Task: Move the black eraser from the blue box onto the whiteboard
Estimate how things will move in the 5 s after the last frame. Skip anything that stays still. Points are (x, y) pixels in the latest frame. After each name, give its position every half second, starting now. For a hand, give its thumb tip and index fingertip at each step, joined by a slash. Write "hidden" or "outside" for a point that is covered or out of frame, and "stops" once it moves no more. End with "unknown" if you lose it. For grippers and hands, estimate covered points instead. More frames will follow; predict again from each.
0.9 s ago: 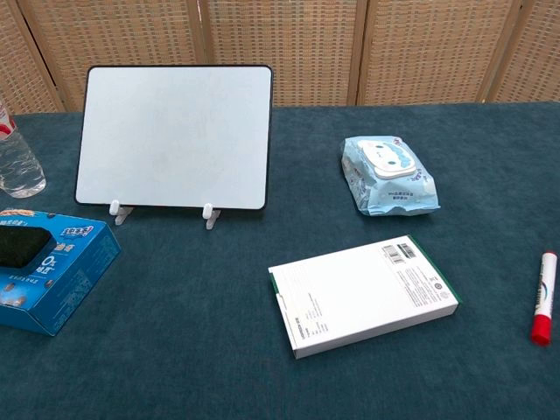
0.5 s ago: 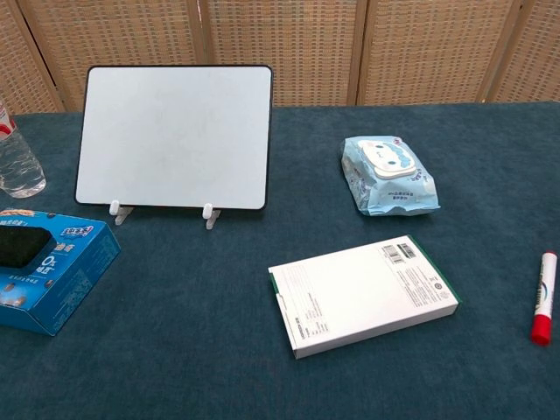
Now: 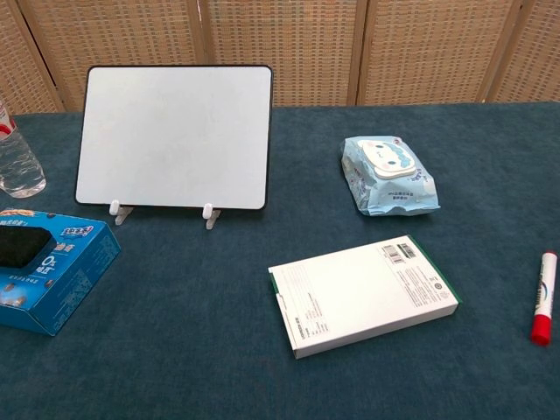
black eraser: (14, 246) (14, 246) (14, 246) (14, 246) (14, 246) (14, 246) (15, 240) (22, 206) (48, 125) (92, 90) (124, 93)
five-fingered robot hand: outside outside outside (0, 262)/(18, 197) (0, 273)/(32, 215) (0, 274)/(35, 226) (5, 265)/(31, 223) (20, 233)/(39, 186) (51, 150)/(66, 103) (100, 116)/(111, 69) (131, 117)/(141, 73)

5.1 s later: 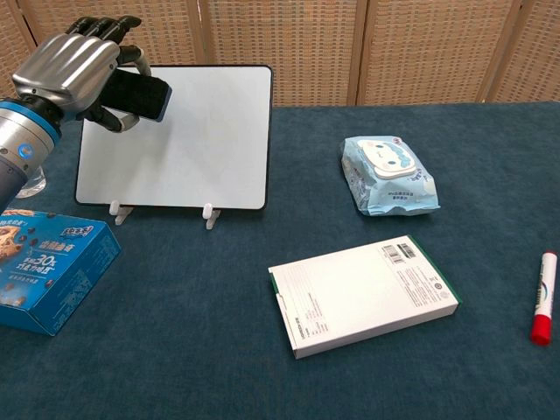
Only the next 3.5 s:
black eraser: (130, 94) (143, 112) (144, 121) (141, 124) (142, 129) stops
five-fingered robot hand: (136, 118)/(146, 75) (145, 134)/(158, 94) (147, 143)/(160, 105) (143, 147)/(157, 108) (144, 151)/(159, 109) (143, 157)/(160, 98) (119, 150)/(133, 57) outside

